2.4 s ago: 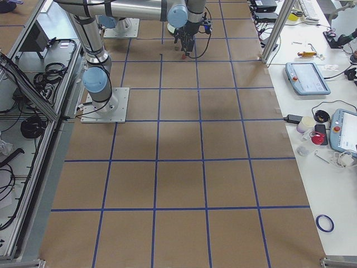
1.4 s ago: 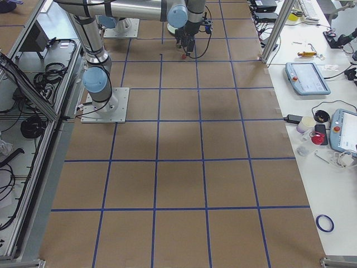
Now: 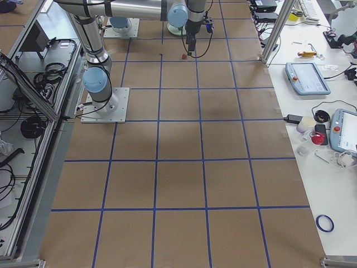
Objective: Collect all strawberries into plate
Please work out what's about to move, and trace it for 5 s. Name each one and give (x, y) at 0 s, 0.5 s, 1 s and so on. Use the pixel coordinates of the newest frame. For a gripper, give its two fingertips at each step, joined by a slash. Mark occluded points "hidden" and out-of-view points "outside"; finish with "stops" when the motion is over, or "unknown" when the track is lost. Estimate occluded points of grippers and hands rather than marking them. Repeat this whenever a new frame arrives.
robot's left gripper: (182, 18)/(182, 22) (184, 15)/(184, 24) (186, 21)/(187, 30) (186, 31)/(187, 40) (187, 41)/(189, 48) (187, 47)/(190, 55) (186, 52)/(189, 59) (185, 53)/(188, 60) (186, 56)/(187, 58) (188, 47)/(189, 50) (191, 32)/(191, 34)

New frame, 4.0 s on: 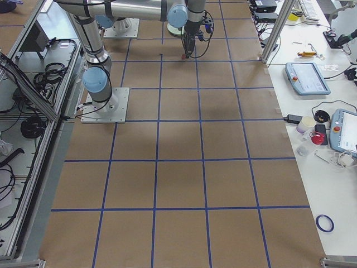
red strawberry: (184, 56) hidden hidden hidden hidden hidden hidden (180, 27) stops
robot's left gripper: (186, 56)/(187, 58) (188, 47)/(189, 49) (191, 31)/(191, 34) (189, 25)/(189, 27) (186, 23)/(185, 26) (192, 12)/(191, 20) outside/(197, 4) outside outside/(188, 2) outside outside
robot's right gripper: (187, 45)/(188, 55) (187, 45)/(189, 55) (187, 44)/(189, 55) (188, 44)/(189, 55) (188, 45)/(189, 55) (188, 46)/(190, 56) (185, 42)/(187, 52) (183, 31)/(185, 41) (183, 31)/(185, 40) (185, 29)/(187, 39) (187, 32)/(189, 42)

